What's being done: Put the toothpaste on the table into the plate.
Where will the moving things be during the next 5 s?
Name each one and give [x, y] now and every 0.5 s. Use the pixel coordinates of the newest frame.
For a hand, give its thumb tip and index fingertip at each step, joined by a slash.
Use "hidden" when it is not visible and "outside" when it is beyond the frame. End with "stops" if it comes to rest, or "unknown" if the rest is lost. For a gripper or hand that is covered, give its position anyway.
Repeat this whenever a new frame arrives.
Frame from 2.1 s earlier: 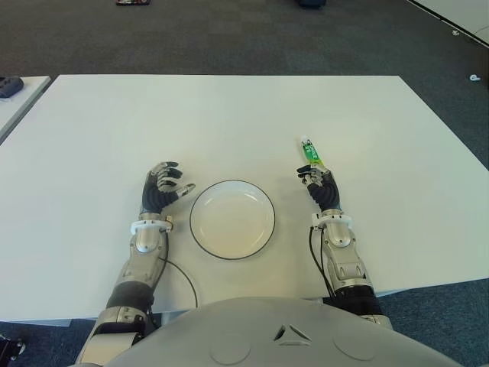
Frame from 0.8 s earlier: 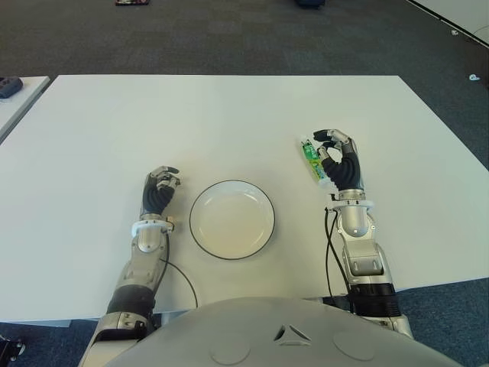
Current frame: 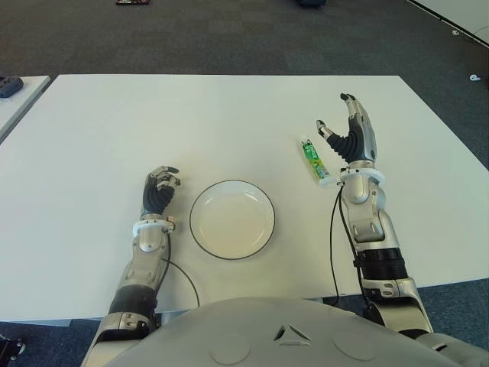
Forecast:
green toothpaste tube: [315, 161] [315, 161] [315, 161] [315, 161] [315, 161] [315, 161] [316, 161] [316, 161] [312, 161] [305, 159] [301, 158]
left robot hand: [179, 181]/[179, 171] [181, 181]/[181, 171] [180, 182]/[180, 172] [179, 182]/[179, 172] [178, 181]/[178, 171] [177, 180]/[176, 170] [173, 179]/[173, 170] [170, 178]/[170, 169] [165, 179]/[167, 170] [162, 180]/[164, 171] [162, 180]/[164, 171]
right robot hand: [319, 122]/[342, 95] [315, 115]/[329, 102] [308, 122]/[321, 115] [302, 135]/[315, 130] [300, 148]/[314, 141] [304, 150]/[320, 143] [311, 153]/[328, 146] [319, 155]/[336, 149] [321, 158]/[338, 151] [317, 159]/[336, 150] [308, 150]/[330, 141]

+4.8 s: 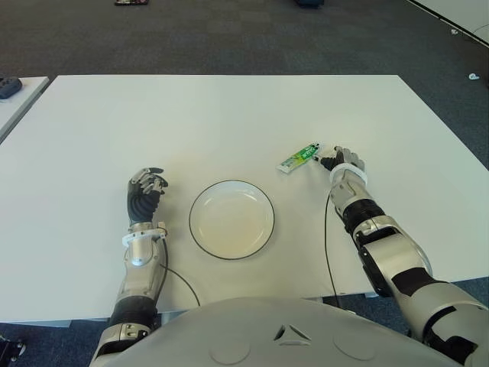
left robot hand: [161, 180]/[164, 171] [163, 180]/[165, 171] [163, 180]/[166, 171] [164, 180]/[166, 171] [164, 179]/[166, 170] [164, 178]/[166, 169] [163, 179]/[166, 169] [163, 181]/[166, 171] [162, 184]/[165, 175] [159, 189]/[164, 179] [158, 192]/[162, 183]
right robot hand: [314, 158]/[335, 148] [298, 139]/[322, 132] [299, 131]/[315, 120] [301, 123]/[307, 108] [301, 121]/[300, 102] [297, 137]/[290, 118] [300, 144]/[290, 125] [306, 158]/[290, 141] [308, 164]/[294, 149] stops

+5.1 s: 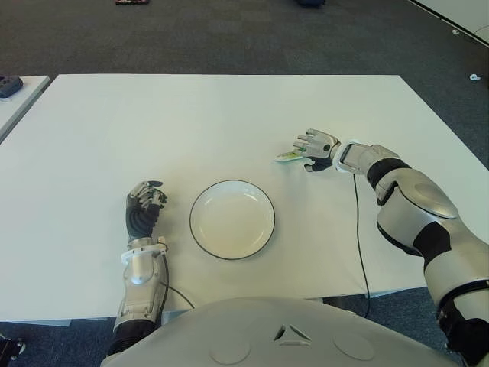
green toothpaste tube: [299, 154] [296, 153] [294, 152] [293, 151] [295, 156] [297, 162] [296, 168] [296, 173] [295, 177] stops
left robot hand: [157, 193]/[162, 183] [155, 195]/[160, 186] [154, 196]/[158, 187] [153, 196]/[158, 187] [150, 197]/[156, 187] [148, 197]/[154, 187] [149, 196]/[154, 186] stops
right robot hand: [306, 167]/[294, 151] [301, 165]/[291, 149] [295, 164]/[288, 148] [290, 161]/[286, 146] [290, 155]/[289, 143] [292, 150]/[292, 143] [292, 153]/[291, 145] [291, 156]/[290, 148] [290, 159]/[288, 150] [287, 162]/[285, 151] [280, 165]/[277, 146]

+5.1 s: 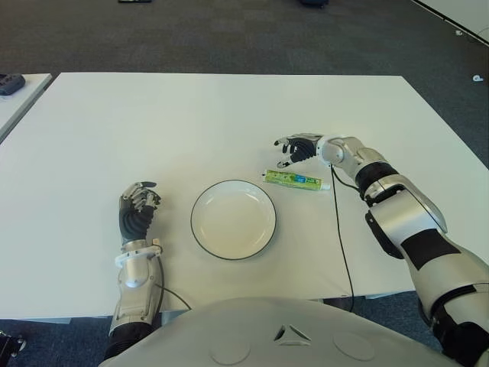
green toothpaste tube: [296, 180] [294, 180] [294, 180] [294, 180] [293, 180] [292, 179] [291, 173] [288, 164] stops
right robot hand: [279, 165]/[275, 144] [283, 151]/[280, 131] [284, 165]/[282, 147] [293, 176]/[288, 160] [296, 184]/[289, 168] [294, 185]/[287, 169] [291, 181]/[285, 163] [288, 174]/[279, 154] [284, 171]/[277, 158] [281, 171]/[274, 158] [279, 171]/[273, 161]

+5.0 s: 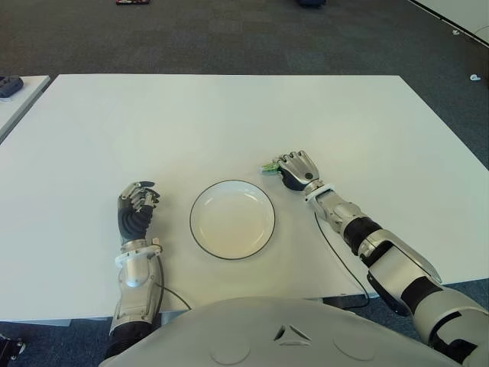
green toothpaste tube: [287, 165] [287, 166] [280, 141] [268, 143] [256, 166] [239, 199] [233, 217] [235, 226] [235, 219] stops
right robot hand: [279, 171]/[273, 161] [278, 172]/[272, 161] [272, 151]/[266, 138] [263, 152]/[254, 138] [252, 175]/[238, 161] [239, 208]/[221, 199] [234, 226]/[216, 219] [238, 232]/[221, 226] [238, 229]/[222, 222] [243, 227]/[213, 210] [235, 229]/[210, 198]

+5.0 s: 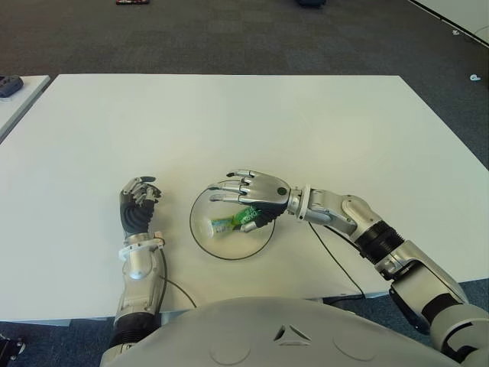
left robot hand: [151, 189]/[156, 179] [151, 188]/[156, 178] [151, 187]/[156, 177] [151, 185]/[156, 175] [154, 179]/[159, 170] [153, 178]/[158, 169] [155, 177]/[160, 168] [156, 175]/[162, 165] [158, 174]/[163, 165] [160, 175]/[165, 165] [162, 176]/[167, 166]
right robot hand: [235, 229]/[210, 198] [240, 218]/[212, 187] [241, 199]/[218, 163] [252, 167]/[247, 121] [285, 141]/[291, 113] [323, 149]/[322, 138] [320, 161]/[317, 150] [317, 166]/[313, 154] [313, 171]/[307, 161] [309, 174]/[303, 165] [306, 176]/[300, 168]

